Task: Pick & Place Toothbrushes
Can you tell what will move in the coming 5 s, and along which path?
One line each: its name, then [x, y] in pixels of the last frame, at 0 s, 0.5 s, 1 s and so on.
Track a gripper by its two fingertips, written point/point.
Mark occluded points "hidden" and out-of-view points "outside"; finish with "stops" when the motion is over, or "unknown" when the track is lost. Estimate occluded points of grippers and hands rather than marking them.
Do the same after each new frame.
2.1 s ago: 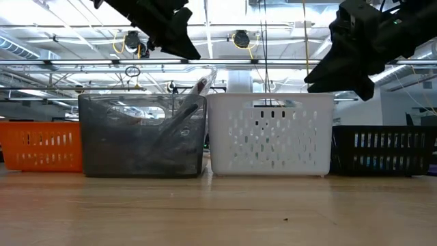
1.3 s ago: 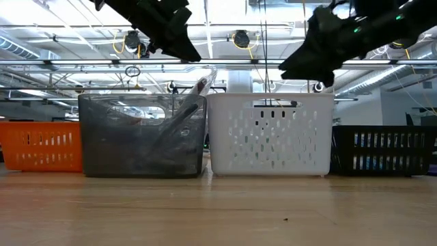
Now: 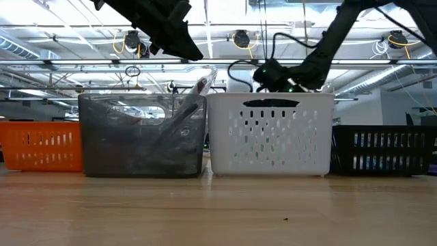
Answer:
pink toothbrush: hidden hidden hidden [202, 94] [203, 80] [202, 70] [200, 70] [186, 71] [150, 74] [106, 86] [99, 97]
robot's left gripper: [200, 59]/[203, 57] [200, 59]/[202, 57] [200, 59]/[202, 58] [199, 60]/[202, 58] [198, 63]/[200, 61] [197, 69]/[201, 65] [201, 87]/[204, 85] [195, 90]/[196, 90] [149, 88]/[149, 88] [110, 102]/[110, 102] [92, 120]/[95, 116]
robot's right gripper: [236, 142]/[240, 142] [236, 155]/[239, 154] [237, 156]/[237, 156] [225, 107]/[225, 107] [230, 56]/[230, 56] [232, 54]/[232, 54] [232, 52]/[232, 52] [236, 60]/[236, 60] [245, 71]/[245, 71] [249, 76]/[249, 76] [249, 76]/[250, 76]

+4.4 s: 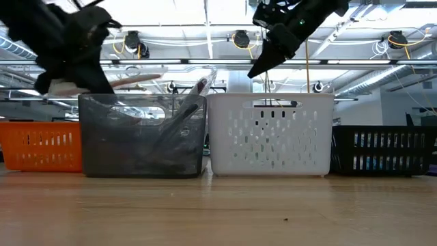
pink toothbrush: [108, 83] [101, 95] [93, 106] [89, 113] hidden hidden hidden hidden hidden hidden hidden
robot's left gripper: [115, 101]/[115, 100] [95, 116]/[97, 114] [90, 125]/[99, 115] [90, 120]/[101, 106] [109, 99]/[120, 88] [149, 84]/[157, 82] [170, 115]/[175, 119] [193, 129]/[195, 135] [201, 141]/[201, 148] [203, 141]/[204, 148] [202, 147]/[201, 151]
robot's right gripper: [249, 76]/[250, 76] [249, 76]/[250, 76] [249, 76]/[249, 76] [249, 76]/[250, 76] [249, 76]/[250, 76] [249, 76]/[250, 76] [249, 76]/[250, 76] [249, 76]/[250, 76] [251, 86]/[251, 86] [247, 82]/[247, 82] [247, 82]/[247, 82]

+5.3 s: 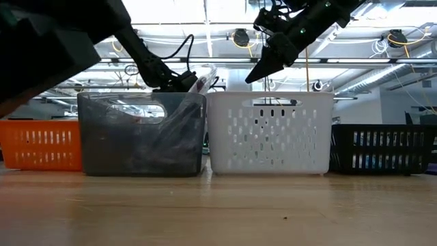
blue toothbrush: hidden hidden hidden hidden hidden [238, 86] [240, 84] [241, 85] [269, 72] [305, 58] [329, 65]
robot's left gripper: [201, 148]/[201, 151] [192, 153]/[192, 155] [188, 149]/[188, 149] [190, 112]/[190, 112] [193, 96]/[193, 97] [193, 92]/[193, 92] [194, 89]/[194, 89] [195, 88]/[194, 90] [175, 58]/[175, 58] [147, 45]/[149, 43] [139, 47]/[140, 45]
robot's right gripper: [247, 82]/[247, 82] [247, 82]/[247, 82] [248, 83]/[248, 83] [247, 82]/[248, 82] [244, 74]/[243, 74] [246, 81]/[245, 80] [248, 89]/[248, 88] [251, 91]/[251, 91] [269, 84]/[269, 84] [319, 55]/[319, 56] [323, 79]/[323, 80]

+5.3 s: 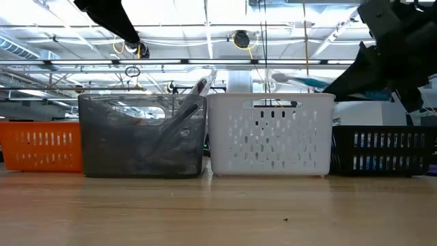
robot's left gripper: [138, 43]/[139, 41] [138, 43]/[139, 42] [138, 43]/[140, 41] [136, 37]/[139, 35] [100, 66]/[100, 61] [96, 77]/[93, 71] [110, 67]/[108, 61] [112, 73]/[112, 66] stops
robot's right gripper: [322, 94]/[323, 95] [328, 128]/[331, 130] [326, 117]/[333, 122] [299, 81]/[305, 86] [299, 74]/[300, 78] [328, 77]/[326, 81] [324, 92]/[319, 95] [320, 95]/[318, 101] [340, 50]/[332, 60] [345, 27]/[336, 39] [344, 29]/[336, 40]

